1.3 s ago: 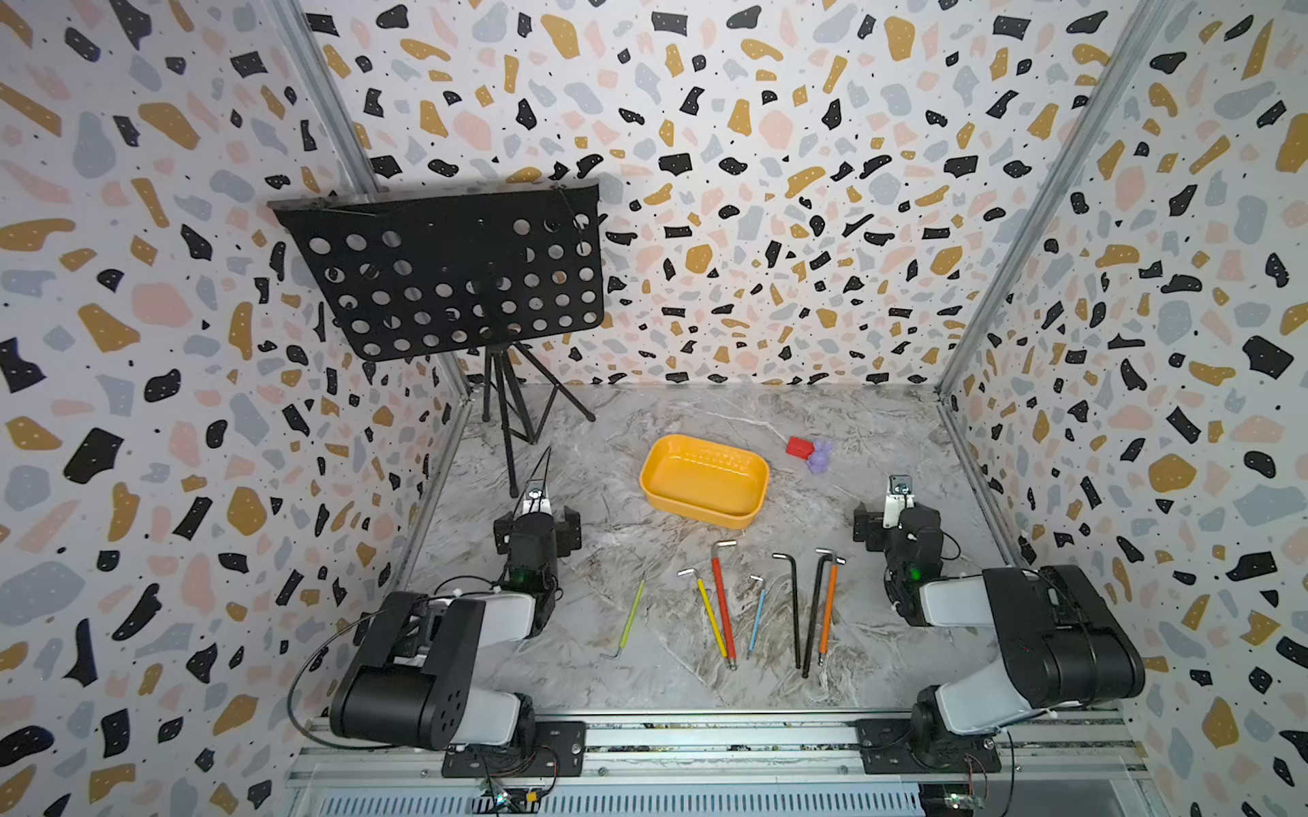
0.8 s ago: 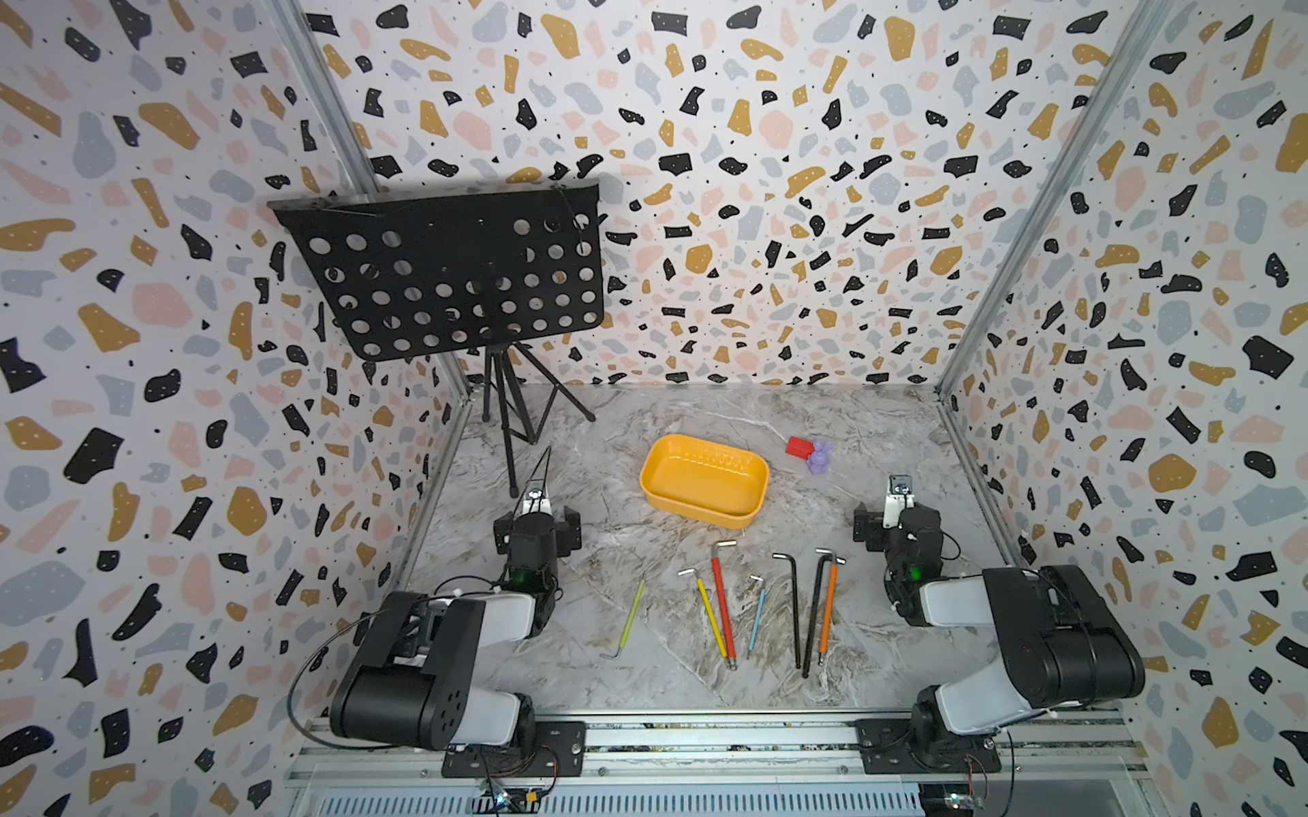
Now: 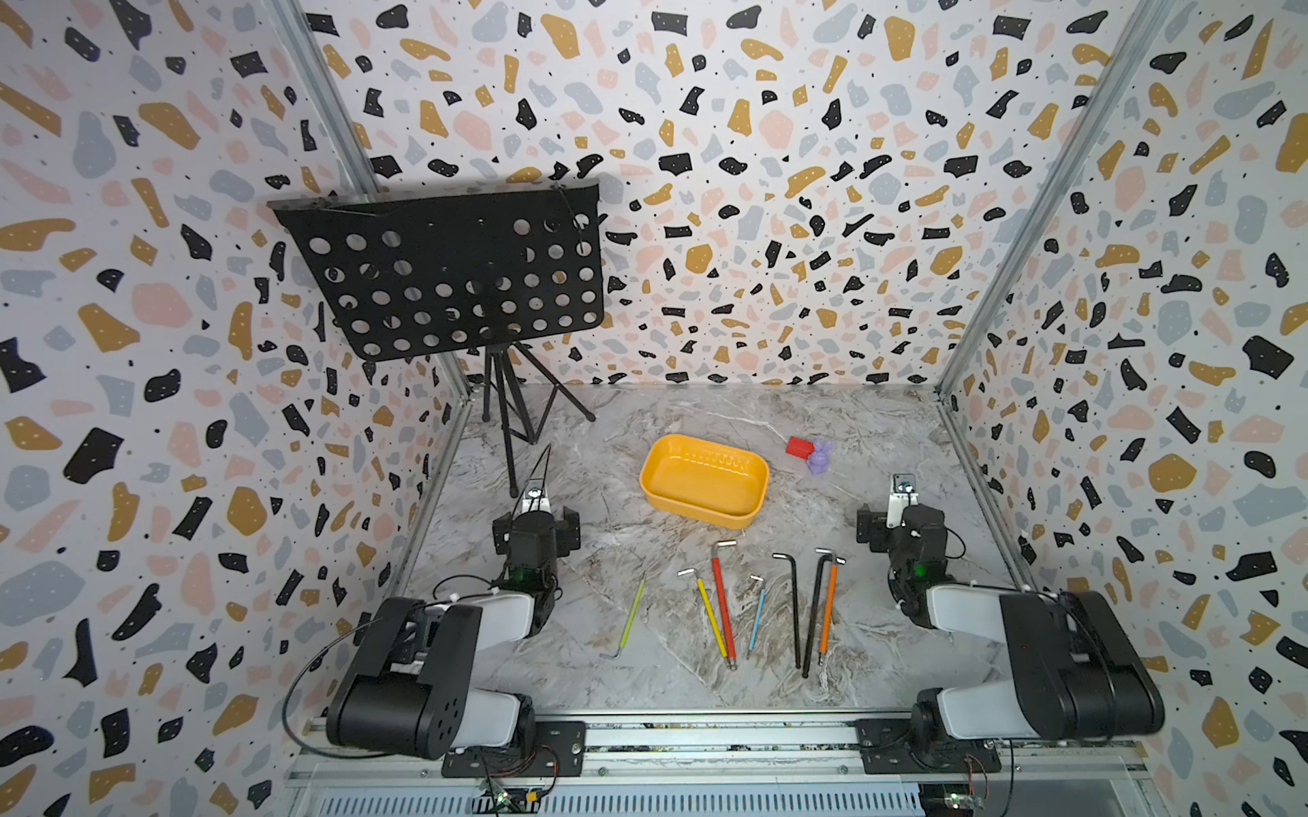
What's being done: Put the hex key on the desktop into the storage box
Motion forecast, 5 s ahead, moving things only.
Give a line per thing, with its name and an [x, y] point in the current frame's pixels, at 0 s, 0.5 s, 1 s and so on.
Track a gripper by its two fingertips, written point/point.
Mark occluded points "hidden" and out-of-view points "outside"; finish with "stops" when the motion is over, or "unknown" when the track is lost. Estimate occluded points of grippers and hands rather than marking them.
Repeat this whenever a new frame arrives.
left gripper: [501, 521]/[572, 513] [540, 536]/[582, 521] [580, 551]/[593, 530] [612, 564]/[602, 537] stops
right gripper: [862, 513]/[934, 515] [858, 532]/[907, 526] [854, 551]/[880, 537] [841, 568]/[848, 547] [795, 582]/[796, 558] [748, 595]/[744, 568] [720, 607]/[712, 579] [712, 613]/[724, 600] [715, 614]/[736, 609] [721, 612]/[737, 607] [738, 598]/[753, 594]

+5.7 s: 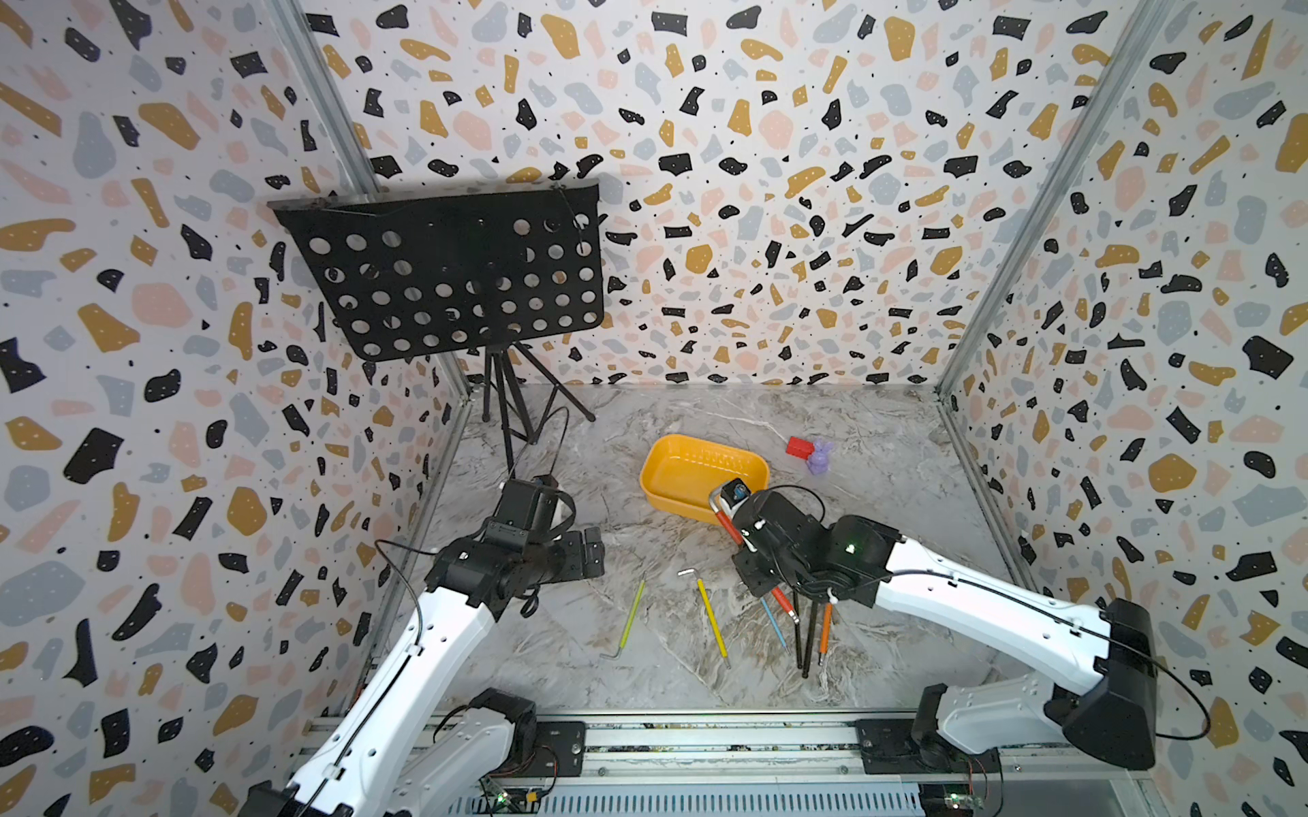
red hex key: [754, 560] [738, 507] [714, 483] [701, 474] [705, 492] stops
left gripper: [605, 568]/[601, 533] [605, 568]/[601, 533] [612, 566]/[607, 533] [615, 566]/[609, 533] [617, 566]/[611, 533] [617, 566]/[611, 533] [623, 566]/[615, 534] stops
right gripper: [748, 568]/[762, 562] [736, 519]/[748, 511] [711, 491]/[722, 484] [699, 482]/[709, 476] [703, 500]/[715, 494] [713, 451]/[732, 466] [744, 511]/[762, 518] [775, 571]/[791, 569] [789, 608]/[808, 604] stops

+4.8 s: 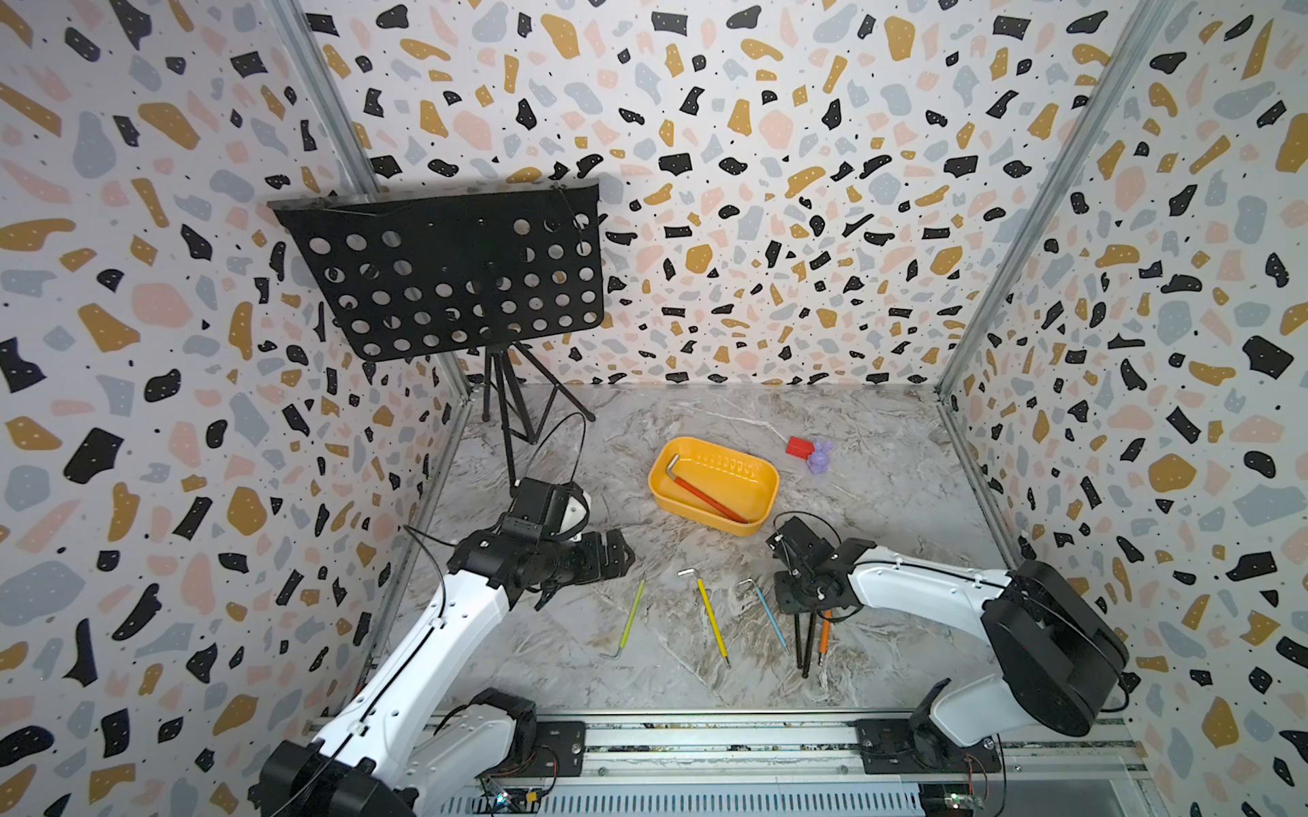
black hex key: [793, 607] [790, 608] [789, 606] [789, 591] [779, 554] [762, 521] [746, 496] [734, 484] [723, 484] stops
left gripper: [632, 566]/[621, 535] [632, 566]/[621, 535] [632, 566]/[621, 535] [634, 558]/[624, 528] [652, 507]/[636, 478] [652, 500]/[638, 472] [632, 486]/[611, 462] [636, 486]/[615, 462] [636, 486]/[615, 462] [636, 490]/[614, 465] [634, 498]/[611, 472]
right gripper: [781, 609]/[803, 607] [781, 604]/[797, 602] [781, 603]/[795, 600] [782, 593]/[796, 589] [775, 562]/[789, 556] [756, 523]/[771, 517] [738, 496]/[752, 490] [726, 482]/[738, 476] [717, 484]/[730, 478] [744, 492]/[758, 500] [774, 513]/[790, 533]

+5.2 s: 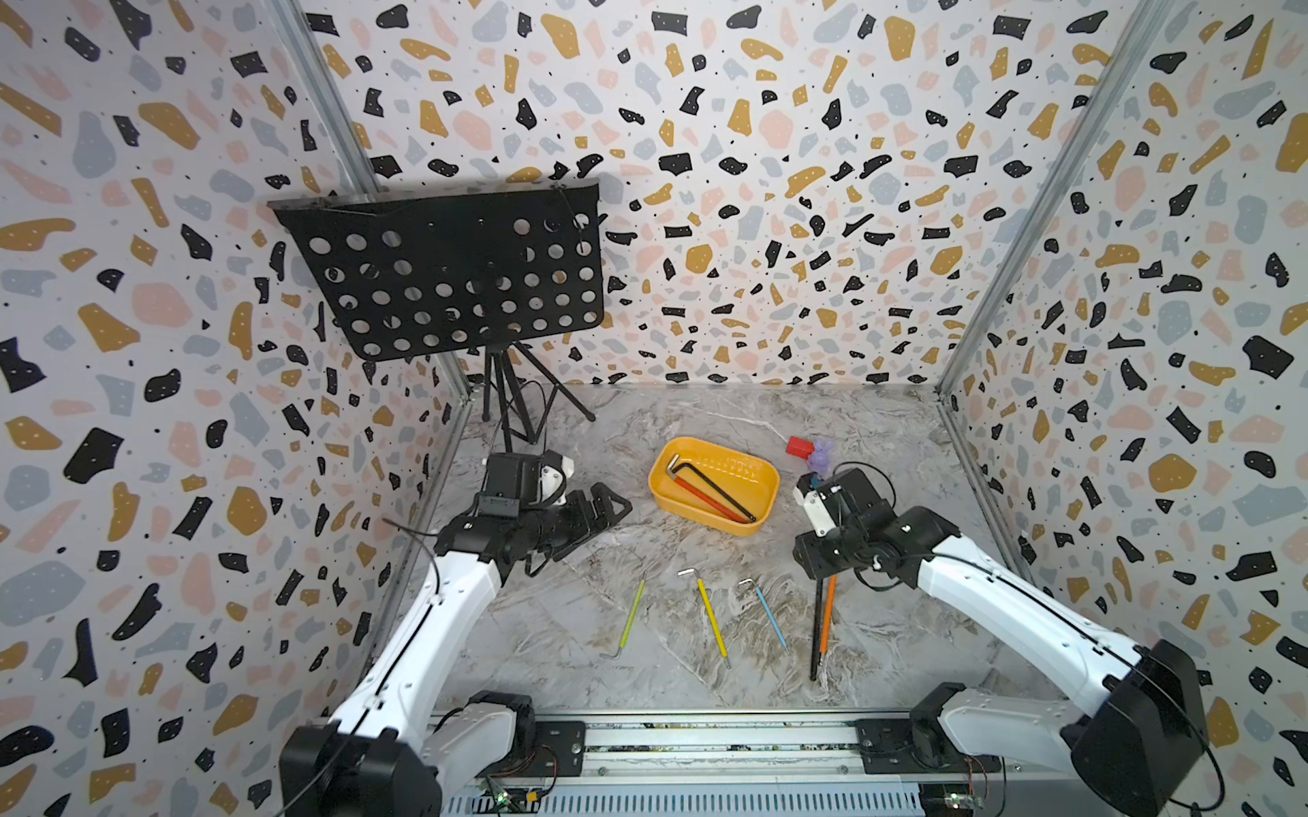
long black hex key: [817, 615] [817, 615] [817, 615] [812, 613] [817, 615] [820, 615] [809, 611] [807, 607] [806, 588] [797, 572] [780, 543]
left gripper: [630, 511]/[605, 486] [617, 543]/[599, 517] [619, 551]/[603, 523] [622, 552]/[606, 523] [623, 555]/[611, 525] [627, 556]/[613, 527] [627, 556]/[613, 527] [627, 556]/[613, 527] [629, 554]/[615, 525] [639, 519]/[622, 490] [649, 471]/[631, 442]
right gripper: [797, 556]/[813, 576] [824, 611]/[844, 615] [805, 621]/[828, 623] [802, 619]/[825, 621] [809, 623]/[833, 623] [805, 619]/[830, 619] [801, 611]/[817, 609] [799, 609]/[815, 607] [800, 598]/[817, 596] [794, 585]/[811, 583] [777, 555]/[793, 550]

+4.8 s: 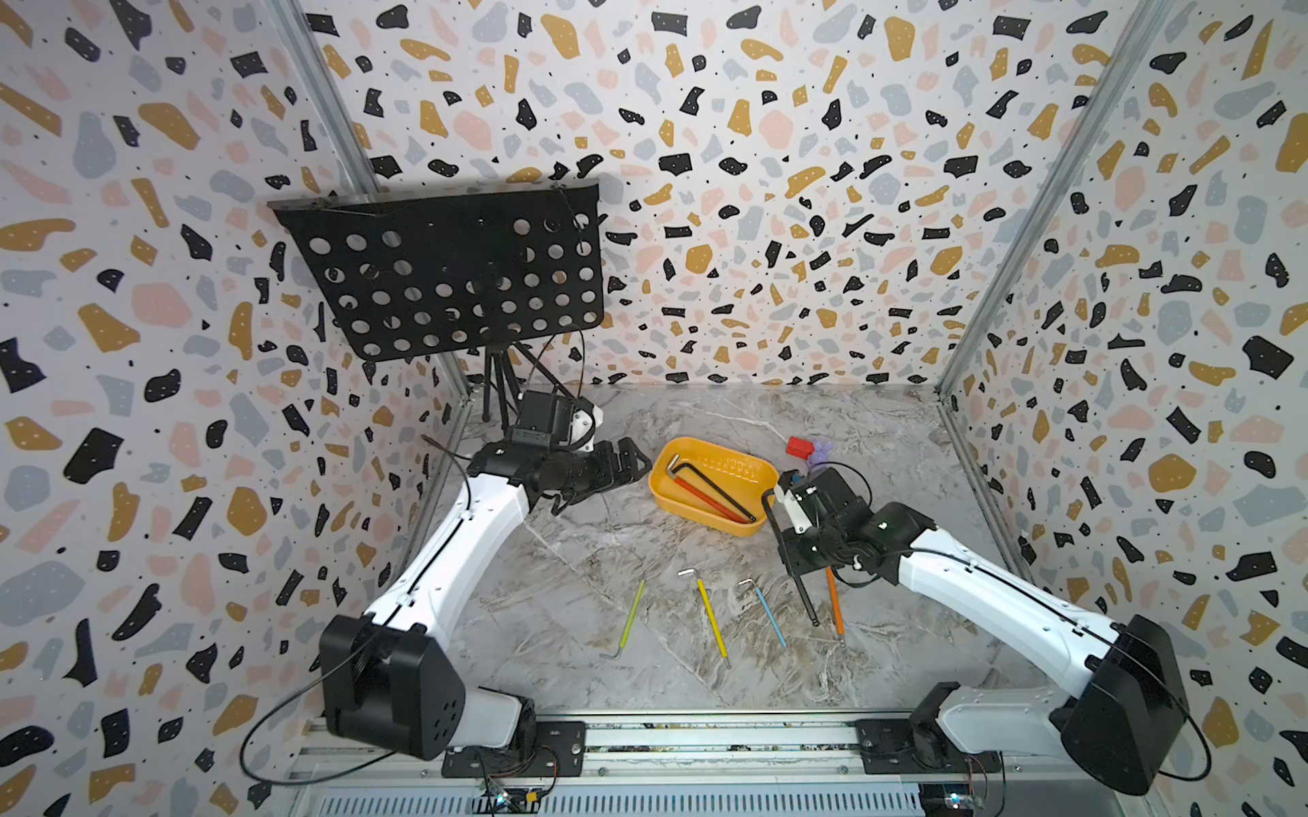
long black hex key: [789, 558] [766, 520] [744, 485] [727, 470] [720, 485] [714, 496] stops
left gripper: [650, 470]/[632, 441] [649, 472]/[629, 443] [648, 474]/[627, 445] [648, 474]/[627, 445] [649, 474]/[627, 446] [650, 474]/[627, 447] [645, 493]/[623, 467] [634, 538]/[615, 509] [630, 551]/[614, 523] stops
right gripper: [787, 572]/[803, 568] [762, 529]/[777, 524] [738, 489]/[752, 483] [719, 474]/[733, 468] [713, 482]/[728, 480] [715, 478]/[732, 487] [781, 498]/[797, 521] [818, 564]/[833, 583] [818, 592]/[839, 599] [812, 594]/[838, 594] [808, 588]/[832, 588]

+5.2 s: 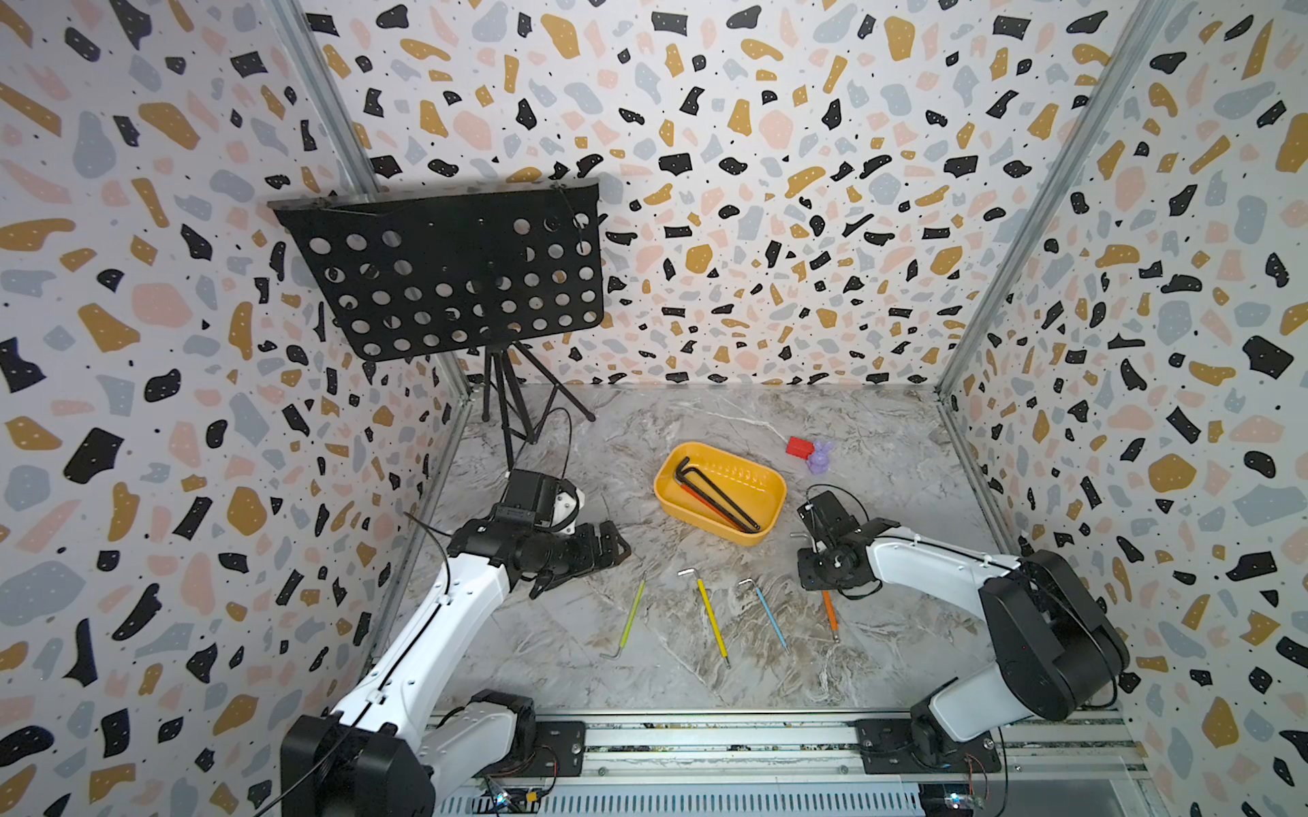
orange hex key: [826, 582] [816, 582] [825, 586] [823, 563] [807, 539] [787, 513] [760, 492] [750, 485] [744, 488] stops
left gripper: [630, 554]/[615, 525] [630, 554]/[615, 525] [630, 546]/[615, 515] [633, 506]/[612, 478] [650, 470]/[625, 443] [664, 451]/[642, 425] stops
right gripper: [807, 586]/[830, 586] [808, 585]/[824, 584] [817, 590]/[833, 587] [816, 567]/[831, 563] [803, 543]/[817, 539] [781, 511]/[795, 507] [752, 488]/[766, 484] [738, 478]/[753, 474] [732, 481]/[746, 476] stops

